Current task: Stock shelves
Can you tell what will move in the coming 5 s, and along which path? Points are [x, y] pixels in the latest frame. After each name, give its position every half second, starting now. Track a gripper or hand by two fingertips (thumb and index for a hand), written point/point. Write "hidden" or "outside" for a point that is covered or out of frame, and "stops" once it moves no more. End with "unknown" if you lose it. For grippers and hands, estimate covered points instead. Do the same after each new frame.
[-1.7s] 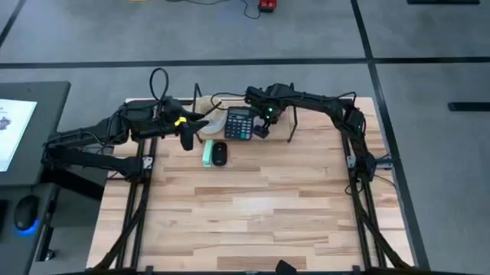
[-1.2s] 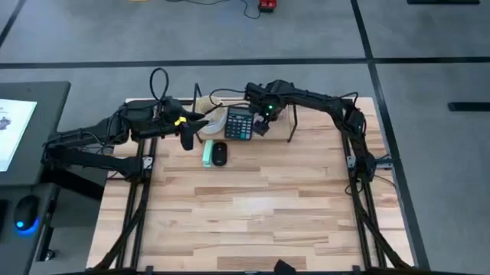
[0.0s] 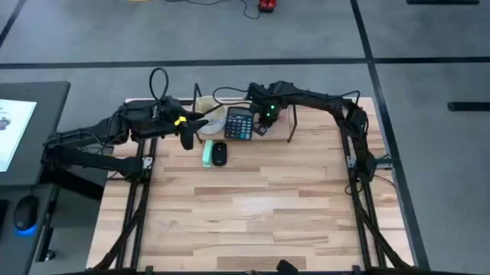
purple ball: [263, 127] [264, 127] [264, 127] [264, 127] [264, 127] [264, 127] [263, 130] [261, 133] [240, 173] [228, 205] hidden
black pen: [214, 108] [204, 114] [200, 116] stops
left gripper: [209, 121]/[206, 115] [209, 121]/[206, 115] [208, 120]/[205, 114] [192, 119]/[187, 113] [187, 122]/[182, 117] [191, 120]/[186, 115] [193, 122]/[189, 117] [196, 124]/[192, 119] [203, 139]/[201, 132] [206, 151]/[204, 143] [207, 154]/[205, 145]
right gripper: [255, 128]/[258, 116] [258, 125]/[263, 114] [258, 123]/[264, 112] [257, 126]/[264, 116] [257, 128]/[265, 118] [261, 132]/[267, 121] [260, 135]/[266, 125] [258, 138]/[264, 128] [237, 179]/[242, 167] [226, 210]/[230, 199] [218, 228]/[223, 217]

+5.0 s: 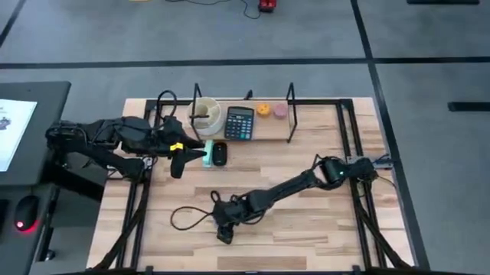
black pen: [199, 116] [199, 116] [199, 116] [199, 116] [199, 116] [199, 116] [200, 116] [204, 112] [210, 111] [214, 110] [214, 110]
left gripper: [207, 154]/[205, 145] [207, 154]/[205, 145] [193, 151]/[190, 144] [181, 144]/[179, 138] [178, 132]/[176, 126] [178, 122]/[176, 116] [182, 119]/[181, 113] [186, 117]/[185, 111] [189, 116]/[187, 110] [191, 116]/[189, 111] [192, 120]/[190, 116]
right gripper: [218, 228]/[223, 217] [213, 227]/[220, 215] [234, 217]/[240, 201] [257, 204]/[263, 185] [274, 181]/[279, 161] [270, 150]/[275, 131] [263, 127]/[268, 109] [263, 122]/[266, 105] [263, 122]/[266, 105] [263, 120]/[267, 102] [263, 106]/[268, 89]

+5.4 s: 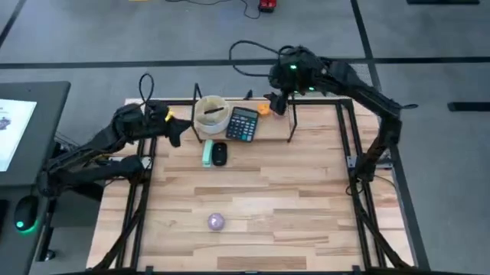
orange ball: [263, 109] [263, 109] [263, 109] [263, 109] [263, 109] [263, 109] [263, 109] [265, 108] [260, 122] [250, 144] [232, 179]
left gripper: [193, 124]/[191, 121] [205, 138]/[204, 134] [217, 152]/[216, 147] [221, 155]/[219, 150] [222, 156]/[220, 151] [223, 156]/[221, 152] [223, 157]/[221, 152] [223, 157]/[221, 153] [222, 158]/[221, 154] [221, 162]/[220, 157] [215, 172]/[215, 169]
right gripper: [263, 95]/[269, 79] [258, 98]/[269, 90] [253, 101]/[269, 102] [252, 103]/[270, 105] [252, 104]/[270, 106] [253, 106]/[270, 107] [254, 108]/[270, 111] [257, 107]/[271, 110] [253, 121]/[267, 123] [243, 144]/[257, 145] [225, 179]/[239, 178]
human hand: outside outside [277, 261]/[288, 244] [276, 258]/[287, 241] [275, 253]/[286, 238] [274, 248]/[284, 234] [275, 251]/[285, 238] [281, 256]/[292, 244] outside outside outside

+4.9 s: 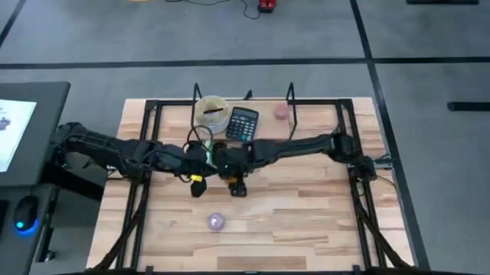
orange ball: [232, 178] [230, 184] [227, 189] [223, 193] [220, 196] [217, 198] stops
left gripper: [218, 173]/[217, 169] [204, 171]/[203, 168] [198, 164]/[197, 161] [192, 156]/[191, 153] [189, 152]/[188, 149] [189, 149]/[188, 147] [192, 144]/[190, 141] [202, 144]/[200, 141] [208, 145]/[207, 142] stops
right gripper: [225, 178]/[239, 177] [224, 185]/[237, 183] [220, 190]/[234, 186] [217, 194]/[230, 190] [213, 195]/[228, 191] [209, 192]/[228, 190] [237, 138]/[254, 141] [258, 99]/[275, 104] [264, 100]/[281, 103] [265, 109]/[283, 110] [267, 110]/[285, 111]

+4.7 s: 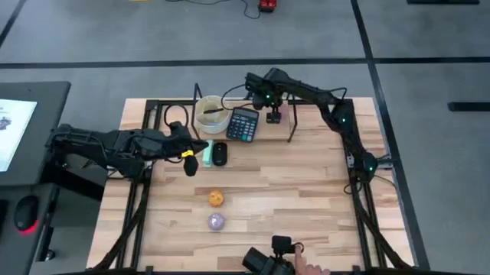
pink ball: [282, 112] [282, 112] [282, 112] [282, 112] [282, 112] [281, 112] [278, 111] [266, 133] [256, 157] hidden hidden
left gripper: [209, 144]/[207, 142] [209, 144]/[207, 142] [209, 144]/[207, 142] [209, 145]/[208, 142] [210, 147]/[208, 144] [210, 148]/[208, 145] [210, 148]/[208, 145] [210, 150]/[209, 147] [210, 153]/[208, 150] [206, 161]/[205, 158] [203, 168]/[202, 165]
right gripper: [266, 111]/[283, 112] [268, 110]/[285, 111] [270, 110]/[287, 111] [271, 112]/[289, 114] [273, 112]/[289, 114] [274, 112]/[288, 114] [271, 110]/[284, 112] [259, 132]/[273, 134] [247, 162]/[261, 163] [236, 190]/[249, 192] [224, 217]/[237, 222]
human hand: [279, 262]/[298, 245] [282, 261]/[301, 244] [284, 261]/[304, 244] [286, 263]/[305, 248] [289, 264]/[307, 250] [291, 266]/[307, 254] [291, 269]/[303, 259] outside outside outside outside

